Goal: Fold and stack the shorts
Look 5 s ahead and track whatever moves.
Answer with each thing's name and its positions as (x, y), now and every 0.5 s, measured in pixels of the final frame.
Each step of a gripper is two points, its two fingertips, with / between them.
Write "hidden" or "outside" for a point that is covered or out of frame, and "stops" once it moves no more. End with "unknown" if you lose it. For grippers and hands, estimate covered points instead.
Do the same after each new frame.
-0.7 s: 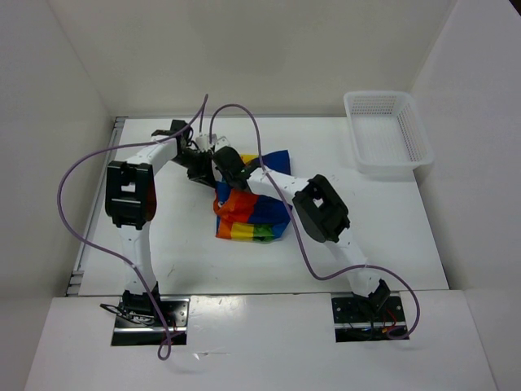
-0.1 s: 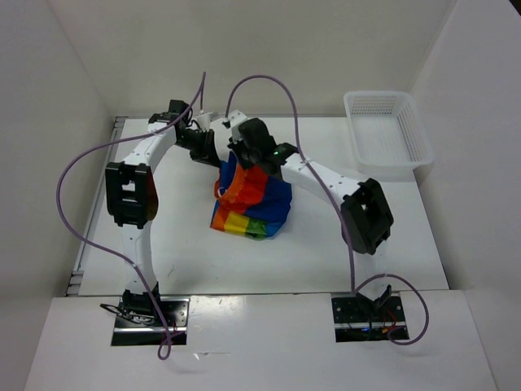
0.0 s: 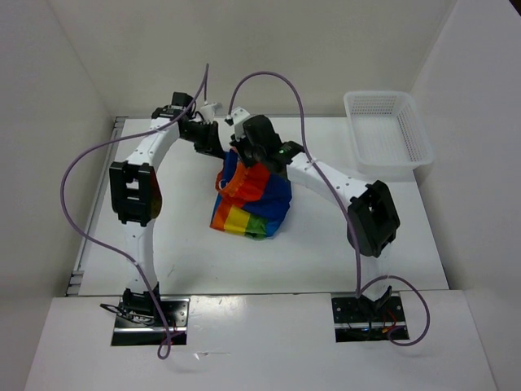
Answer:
rainbow striped shorts: (253, 196) (257, 195) (259, 195) (261, 194) (262, 191) (263, 195) (266, 193) (265, 193) (264, 196) (264, 196) (257, 194)
robot's left gripper: (226, 158)/(226, 158) (243, 165)/(246, 165) (222, 151)/(234, 153) (229, 177)/(237, 180) (229, 190)/(239, 193) (239, 200)/(242, 200) (237, 188)/(237, 188) (234, 223)/(234, 223) (223, 199)/(233, 197) (239, 174)/(251, 178) (244, 173)/(244, 173)
robot's right gripper: (239, 156)/(239, 156) (245, 163)/(245, 163) (242, 151)/(258, 143) (276, 152)/(291, 144) (304, 162)/(319, 158) (295, 172)/(309, 173) (301, 164)/(301, 164) (291, 158)/(309, 159) (295, 166)/(314, 162) (290, 210)/(308, 201) (287, 221)/(300, 214)

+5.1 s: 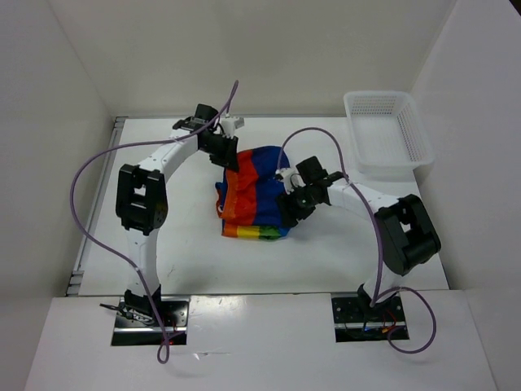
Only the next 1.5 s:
robot's left gripper: (238, 170)/(239, 171) (230, 178)/(232, 179) (219, 172)/(232, 175) (201, 141)/(221, 147)
robot's right gripper: (282, 227)/(293, 218) (286, 225)/(286, 225) (282, 223)/(295, 204) (304, 175)/(323, 148)

